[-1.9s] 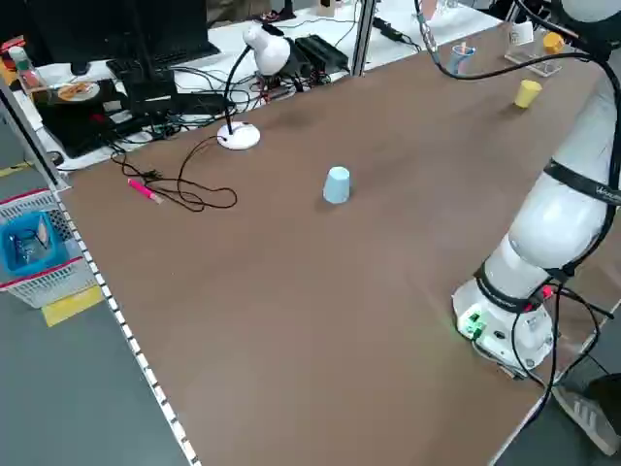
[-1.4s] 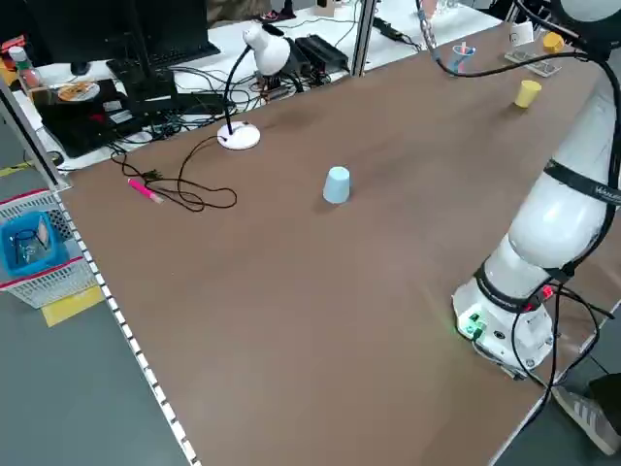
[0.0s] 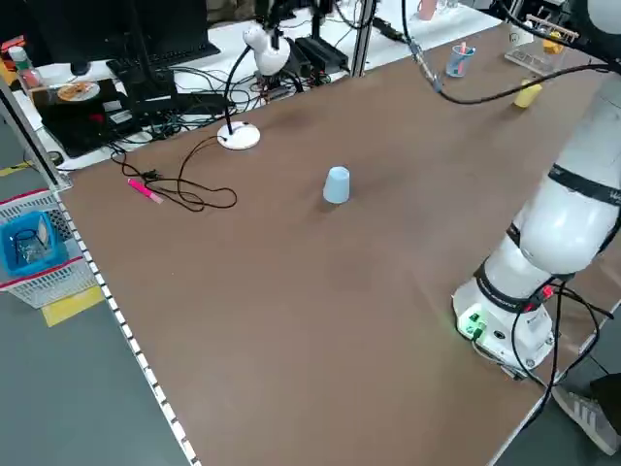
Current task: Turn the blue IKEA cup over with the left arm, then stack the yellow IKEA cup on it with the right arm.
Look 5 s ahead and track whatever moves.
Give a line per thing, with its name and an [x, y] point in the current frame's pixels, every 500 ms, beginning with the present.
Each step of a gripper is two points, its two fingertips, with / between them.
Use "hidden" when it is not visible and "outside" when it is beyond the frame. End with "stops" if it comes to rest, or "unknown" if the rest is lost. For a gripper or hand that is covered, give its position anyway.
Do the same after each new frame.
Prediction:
black two-finger gripper: [276, 47]/[316, 37] [271, 63]/[315, 56] [266, 79]/[313, 74] [269, 87]/[315, 89] [278, 90]/[320, 102] [287, 93]/[325, 114] [292, 102]/[328, 127] [296, 116]/[332, 142] [302, 137]/[335, 163] [307, 150]/[338, 174] [311, 160]/[340, 183]

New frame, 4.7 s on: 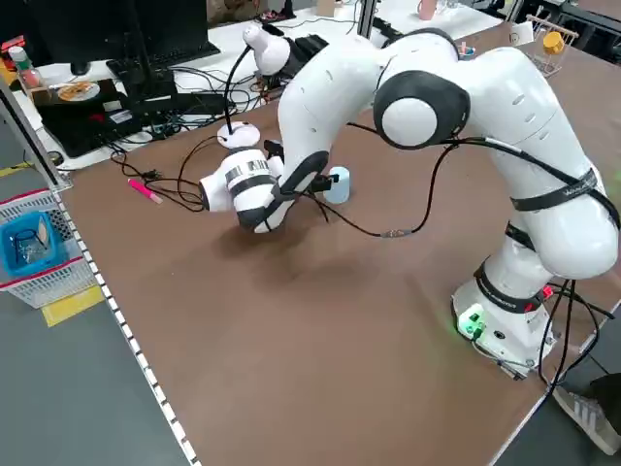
light blue plastic cup: [337, 185] [337, 185] [337, 185] [337, 185] [337, 183] [336, 177] [335, 171] [334, 164] [344, 138] [355, 111] [366, 84]
black two-finger gripper: [309, 155]/[339, 179] [312, 163]/[340, 186] [316, 170]/[342, 192] [319, 174]/[343, 195] [325, 178]/[344, 192] [326, 174]/[344, 186] [325, 167]/[344, 180] [325, 161]/[344, 174] [337, 134]/[354, 147] [348, 107]/[365, 120] [360, 80]/[375, 93]

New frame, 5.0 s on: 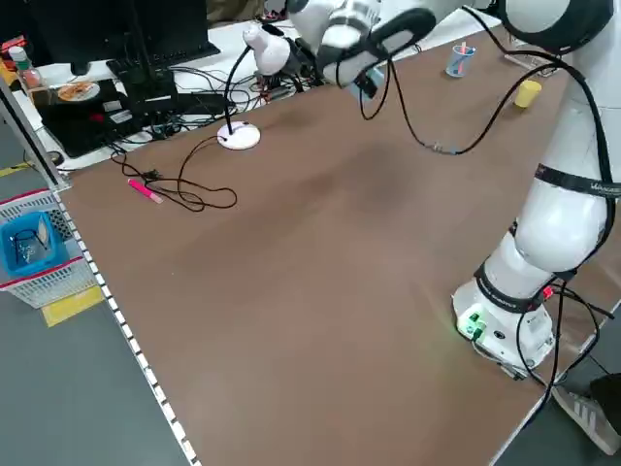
light blue plastic cup: [366, 84] [380, 73] [394, 62] [408, 68] [421, 80] [434, 91] [445, 101] [452, 109] [454, 115] [456, 120] [456, 124]
black two-finger gripper: [360, 80]/[375, 93] [375, 66]/[389, 81] [389, 53]/[404, 69] [405, 59]/[417, 76] [421, 70]/[430, 88] [434, 80]/[440, 99] [447, 91]/[446, 109] [455, 100]/[451, 118] [457, 106]/[452, 123] [459, 112]/[454, 128] [459, 115]/[455, 132]

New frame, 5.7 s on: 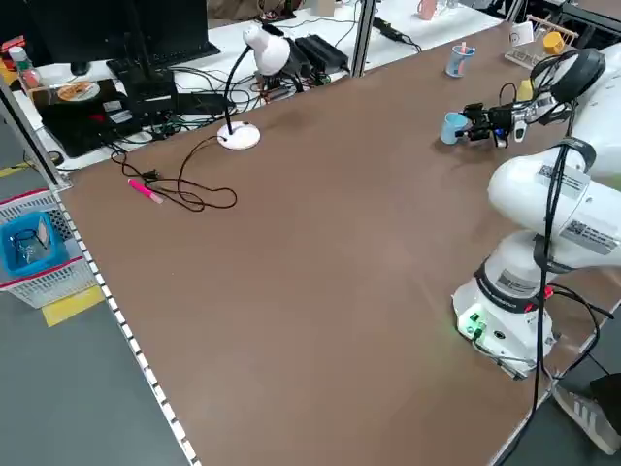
black two-finger gripper: [456, 115]/[456, 135] [447, 75]/[452, 99] [439, 35]/[447, 64] [434, 12]/[444, 43] outside outside outside [534, 65]/[545, 59] [532, 73]/[543, 69] [531, 81]/[541, 79] [530, 86]/[539, 85]

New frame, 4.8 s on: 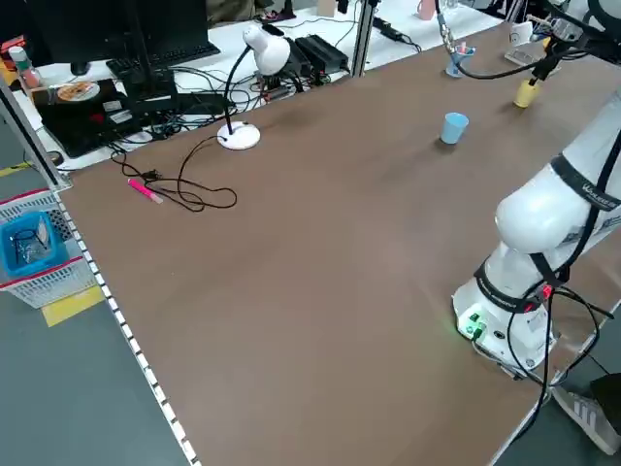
yellow plastic cup: [527, 93] [527, 93] [527, 93] [527, 93] [526, 92] [522, 88] [512, 77] [497, 61] [483, 72] [475, 80] [471, 87]
black two-finger gripper: [530, 85]/[540, 84] [529, 86]/[537, 86] [529, 87]/[535, 87] [529, 87]/[534, 88] [530, 87]/[534, 88] [526, 83]/[530, 83] [517, 71]/[521, 71] [504, 54]/[507, 55] [490, 64]/[494, 65] [483, 72]/[487, 73] [479, 80]/[483, 81]

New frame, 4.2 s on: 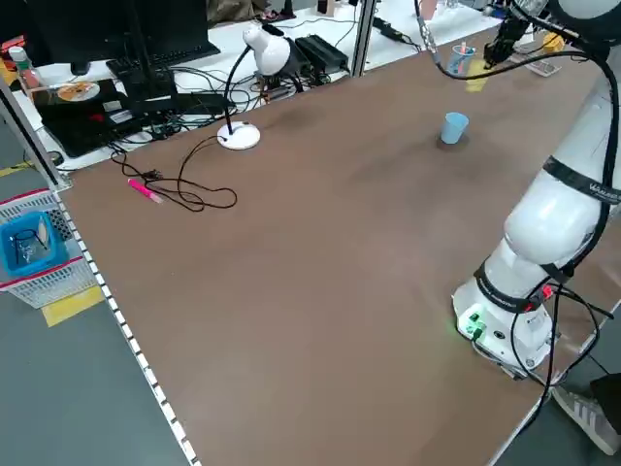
yellow plastic cup: [477, 76] [474, 83] [470, 90] [467, 96] [466, 102] [465, 108] [461, 114] [459, 118] [457, 121] stops
black two-finger gripper: [485, 68]/[489, 69] [481, 75]/[485, 76] [478, 83]/[481, 84] [474, 89]/[478, 90] [473, 95]/[477, 96] [473, 101]/[476, 102] [470, 107]/[474, 107] [468, 97]/[477, 97] [467, 77]/[483, 77] [467, 61]/[488, 60] outside

